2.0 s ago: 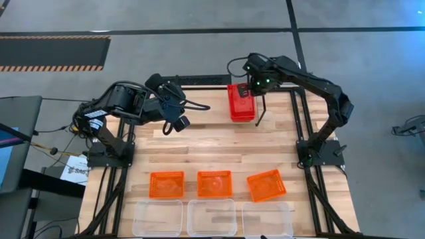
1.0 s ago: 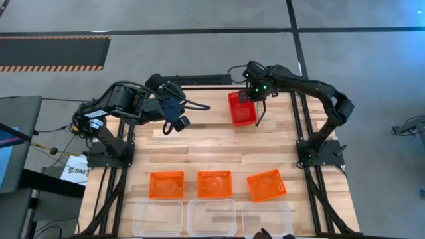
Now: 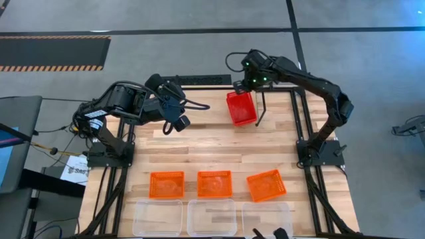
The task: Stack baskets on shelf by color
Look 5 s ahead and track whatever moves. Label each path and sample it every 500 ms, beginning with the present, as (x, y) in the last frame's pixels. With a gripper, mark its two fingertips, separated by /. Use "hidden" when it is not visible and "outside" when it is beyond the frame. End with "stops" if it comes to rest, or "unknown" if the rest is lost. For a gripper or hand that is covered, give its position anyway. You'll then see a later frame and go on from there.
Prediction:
robot's right gripper: (242, 89)/(244, 88) (236, 96)/(236, 96) (234, 95)/(234, 95) (236, 91)/(236, 91) (221, 113)/(221, 113) (222, 112)/(222, 112) (223, 95)/(223, 95) (243, 109)/(243, 109) (253, 128)/(253, 128) (246, 131)/(246, 131) (240, 123)/(240, 123)

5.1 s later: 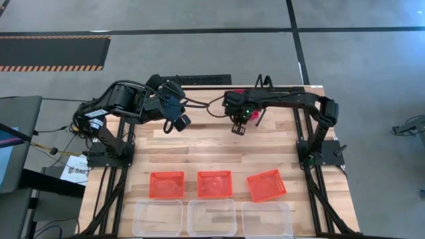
orange plastic basket: (266, 185) (266, 185) (266, 185) (266, 185) (266, 185) (266, 185) (261, 181) (253, 173) (229, 136) (210, 107) (211, 105)
robot's right gripper: (238, 121)/(238, 121) (242, 126)/(242, 126) (263, 134)/(264, 133) (264, 153)/(266, 150) (264, 173)/(266, 167) (260, 178)/(261, 169) (260, 173)/(260, 167) (254, 163)/(254, 163) (226, 120)/(226, 120) (215, 92)/(215, 92) (217, 102)/(217, 102)

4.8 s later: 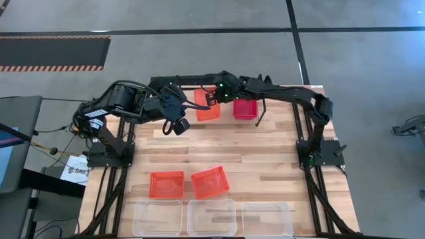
orange plastic basket: (207, 104) (218, 108) stops
orange plastic basket: (167, 185) (167, 185) (167, 185) (167, 185) (167, 185) (167, 185) (167, 185) (167, 185) (167, 185) (166, 182) (181, 153)
robot's left gripper: (184, 99)/(188, 106) (184, 99)/(188, 106) (184, 99)/(188, 106) (184, 99)/(188, 106) (184, 99)/(188, 106) (185, 103)/(188, 110) (171, 133)/(172, 135) (159, 166)/(159, 167) (160, 170)/(160, 176) (159, 173)/(159, 175) (174, 165)/(174, 165)
robot's right gripper: (214, 97)/(214, 97) (225, 102)/(225, 102) (230, 102)/(230, 102) (230, 101)/(231, 100) (228, 100)/(231, 99) (220, 107)/(221, 106) (231, 124)/(232, 122) (233, 126)/(234, 123) (232, 127)/(234, 125) (244, 125)/(244, 125) (270, 99)/(270, 99)

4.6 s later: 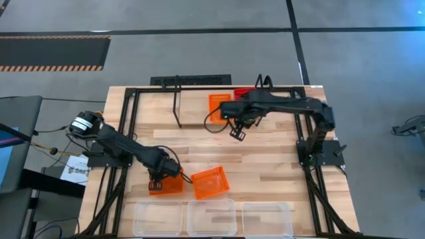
orange plastic basket: (210, 183) (215, 182) (221, 181) stops
orange plastic basket: (166, 181) (184, 147) (203, 112) (215, 93) (217, 95) (218, 96) (219, 101) (220, 106) (222, 104) (224, 103) (227, 104)
robot's left gripper: (160, 174)/(160, 174) (178, 161)/(178, 161) (197, 109)/(197, 109) (205, 97)/(205, 97) (207, 103)/(207, 103) (214, 110)/(214, 110) (211, 112)/(211, 112) (214, 115)/(214, 115) (219, 108)/(219, 108) (217, 110)/(217, 110) (216, 109)/(218, 109)
robot's right gripper: (246, 121)/(246, 121) (276, 97)/(276, 97) (281, 109)/(281, 109) (282, 110)/(282, 110) (291, 102)/(291, 102) (300, 99)/(300, 99) (306, 98)/(306, 98) (308, 98)/(308, 98) (309, 99)/(309, 99) (311, 98)/(311, 98) (314, 98)/(314, 98)

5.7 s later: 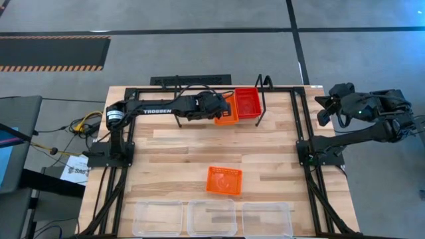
orange plastic basket: (224, 181) (224, 181) (224, 181) (224, 181) (224, 181) (224, 181) (224, 182) (223, 163) (220, 122) (221, 100) (224, 100)
robot's left gripper: (218, 110)/(220, 110) (217, 126)/(217, 126) (192, 157)/(192, 157) (188, 170)/(188, 170) (187, 172)/(187, 173) (187, 172)/(188, 172) (188, 171)/(188, 171) (188, 170)/(188, 170) (189, 169)/(189, 169) (189, 167)/(190, 167) (190, 166)/(190, 166)
robot's right gripper: (314, 99)/(314, 99) (298, 113)/(298, 113) (252, 141)/(252, 141) (234, 169)/(234, 166) (230, 177)/(230, 170) (228, 173)/(228, 167) (225, 176)/(225, 170) (225, 166)/(225, 166) (229, 104)/(229, 104) (230, 104)/(230, 104) (234, 103)/(234, 103)

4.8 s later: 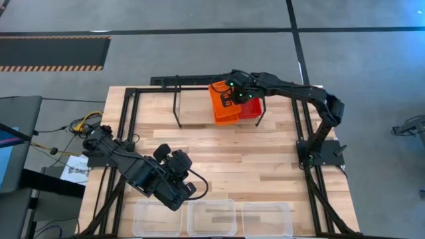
orange plastic basket: (224, 98) (224, 104) (223, 108) (223, 110) (222, 110) (222, 110) (222, 110) (222, 106) (221, 102) stops
robot's left gripper: (190, 166)/(190, 166) (190, 166)/(190, 166) (190, 166)/(190, 166) (190, 166)/(190, 166) (190, 166)/(190, 166) (190, 166)/(190, 166) (190, 166)/(190, 166) (190, 166)/(190, 166) (190, 166)/(190, 166) (185, 173)/(185, 174) (170, 193)/(171, 196)
robot's right gripper: (233, 101)/(233, 101) (232, 104)/(232, 104) (231, 109)/(231, 109) (228, 106)/(232, 105) (222, 95)/(227, 93) (236, 131)/(236, 130) (227, 139)/(227, 139) (217, 132)/(217, 132) (211, 117)/(211, 117) (210, 126)/(210, 126) (228, 125)/(228, 125)

